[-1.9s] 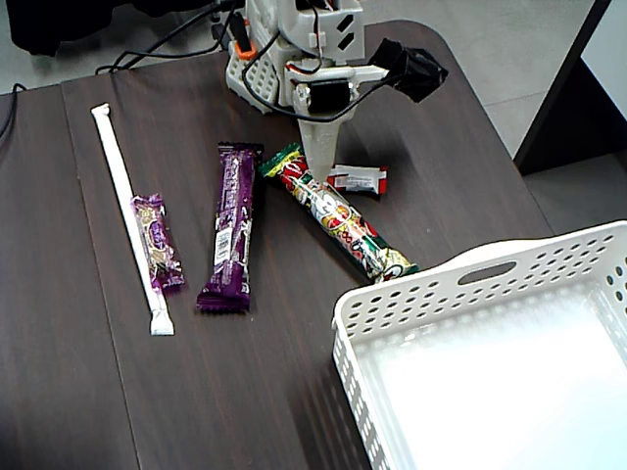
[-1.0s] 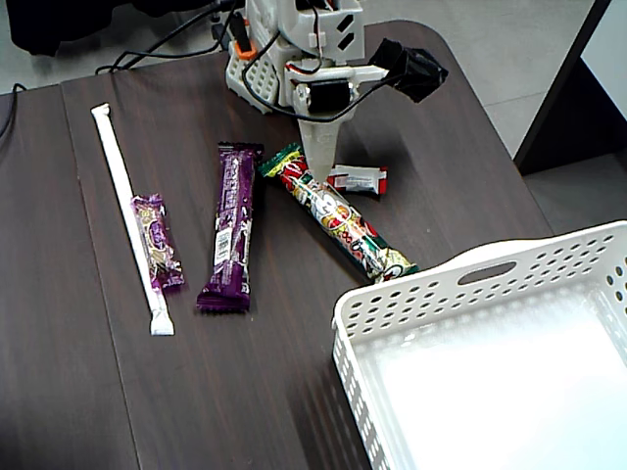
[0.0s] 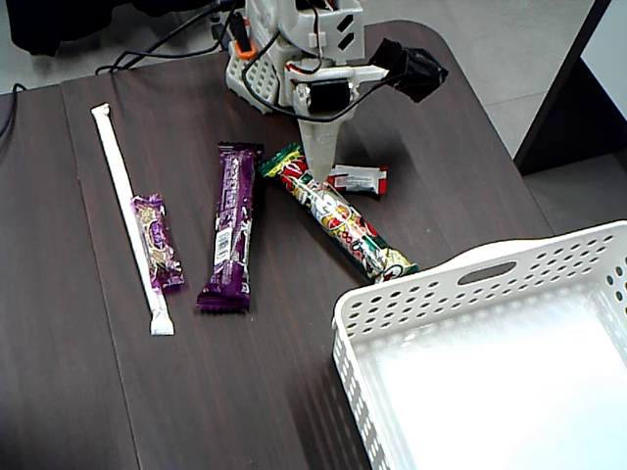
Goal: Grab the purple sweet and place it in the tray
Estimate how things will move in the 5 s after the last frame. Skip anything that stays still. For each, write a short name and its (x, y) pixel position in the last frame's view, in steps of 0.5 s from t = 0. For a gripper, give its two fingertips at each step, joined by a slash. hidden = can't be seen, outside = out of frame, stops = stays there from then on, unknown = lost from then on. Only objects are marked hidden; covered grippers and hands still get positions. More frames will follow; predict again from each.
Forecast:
white robot gripper: (320, 181)/(318, 174) (321, 181)/(319, 174) (310, 155)/(310, 147) (263, 155)/(270, 148) (222, 158)/(234, 153) (201, 152)/(217, 148) (197, 152)/(216, 148) (213, 157)/(234, 153) (263, 163)/(284, 158) (261, 165)/(281, 163) (240, 173)/(265, 173)

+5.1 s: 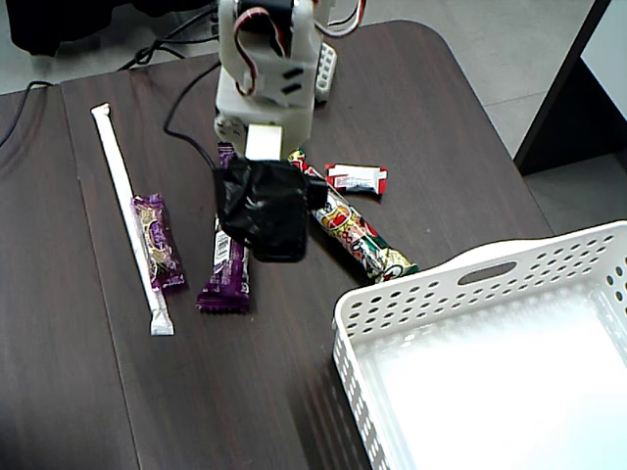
long purple wrapped snack bar: (231, 229) (231, 229) (231, 229) (231, 229) (230, 229) (228, 230) (234, 230) (242, 223) (254, 198) (298, 174) (383, 179)
white robot gripper: (235, 175)/(262, 175) (216, 178)/(260, 181) (200, 184)/(257, 188) (199, 199)/(257, 202) (199, 217)/(255, 221) (190, 220)/(245, 226) (206, 226)/(251, 228) (226, 225)/(253, 224) (233, 200)/(265, 198) (273, 181)/(305, 172) (361, 194)/(375, 174)

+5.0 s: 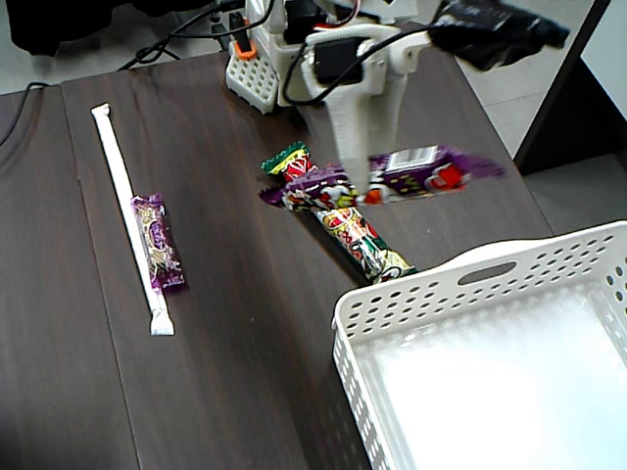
long purple wrapped snack bar: (383, 179) (458, 210) (524, 259) (560, 312) (559, 370) (547, 408) stops
white robot gripper: (361, 194)/(375, 174) (455, 220)/(442, 201) (536, 270)/(509, 254) (578, 323)/(546, 307) (593, 355)/(546, 345) (603, 355)/(532, 351) (564, 318)/(517, 314) (486, 247)/(476, 241) (423, 200)/(415, 195) (377, 165)/(372, 161) (346, 164)/(342, 159)

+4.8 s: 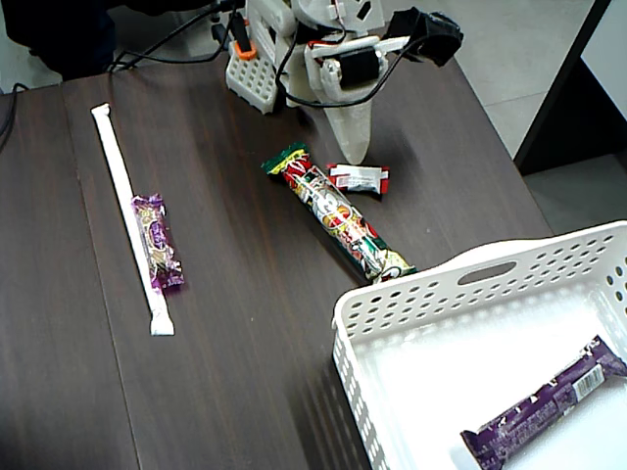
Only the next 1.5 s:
white robot gripper: (357, 164)/(352, 159) (330, 164)/(328, 159) (326, 174)/(324, 167) (321, 183)/(319, 176)

